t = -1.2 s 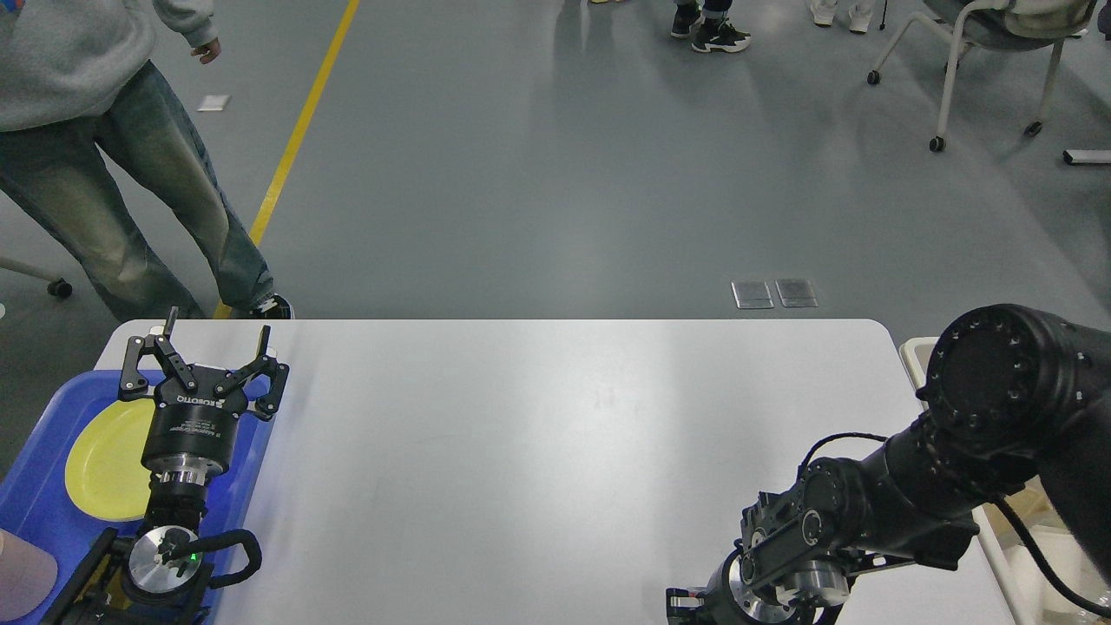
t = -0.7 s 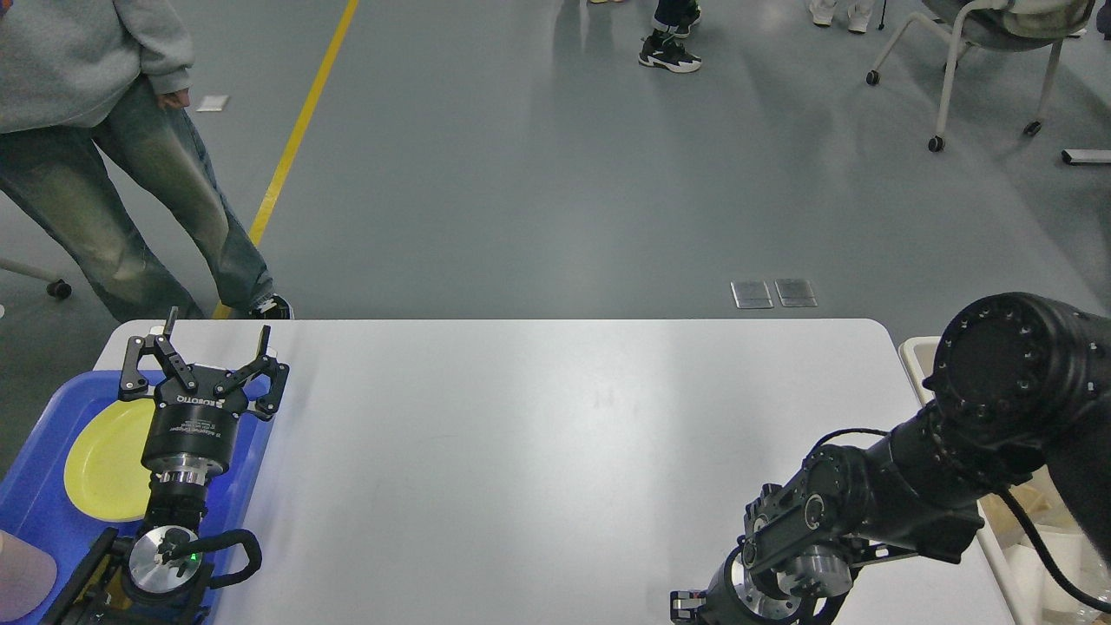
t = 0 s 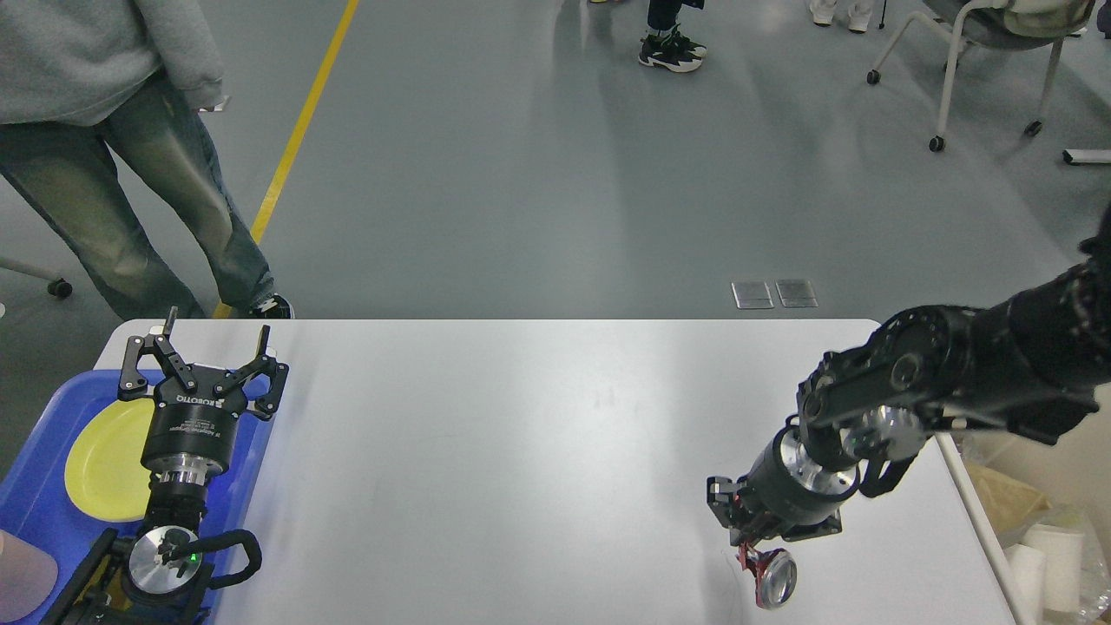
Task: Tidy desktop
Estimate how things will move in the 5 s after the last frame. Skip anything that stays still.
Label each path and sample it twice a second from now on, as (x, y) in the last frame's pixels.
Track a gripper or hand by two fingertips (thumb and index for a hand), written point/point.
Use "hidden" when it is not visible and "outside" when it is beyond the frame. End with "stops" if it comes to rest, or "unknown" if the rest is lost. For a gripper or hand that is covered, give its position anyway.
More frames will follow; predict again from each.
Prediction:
crushed red can: (767, 573) (839, 461) (955, 431) (1066, 429) (1094, 466) (1085, 488) (1044, 473) (964, 452) (963, 451) (963, 451) hidden
hand on the left: outside (21, 139)/(7, 144) (41, 136)/(28, 141) (51, 136)/(36, 143) (47, 134)/(32, 144) (38, 128)/(25, 138) stops
hand on the right: outside outside (243, 75)/(253, 78) (235, 77)/(249, 80) (230, 80)/(248, 82) (234, 86)/(248, 90) (236, 93)/(249, 97) (238, 94)/(253, 97) (242, 99)/(256, 104) stops
robot's right gripper: (747, 528)/(747, 528) (806, 419)/(806, 419) (933, 382)/(933, 382) (1101, 425)/(1101, 425) (1082, 497)/(1082, 497) (1036, 501)/outside (1038, 485)/outside (1029, 382)/(1096, 427) (1047, 220)/(1037, 286) (1028, 214)/(953, 252) (959, 293)/(890, 331)

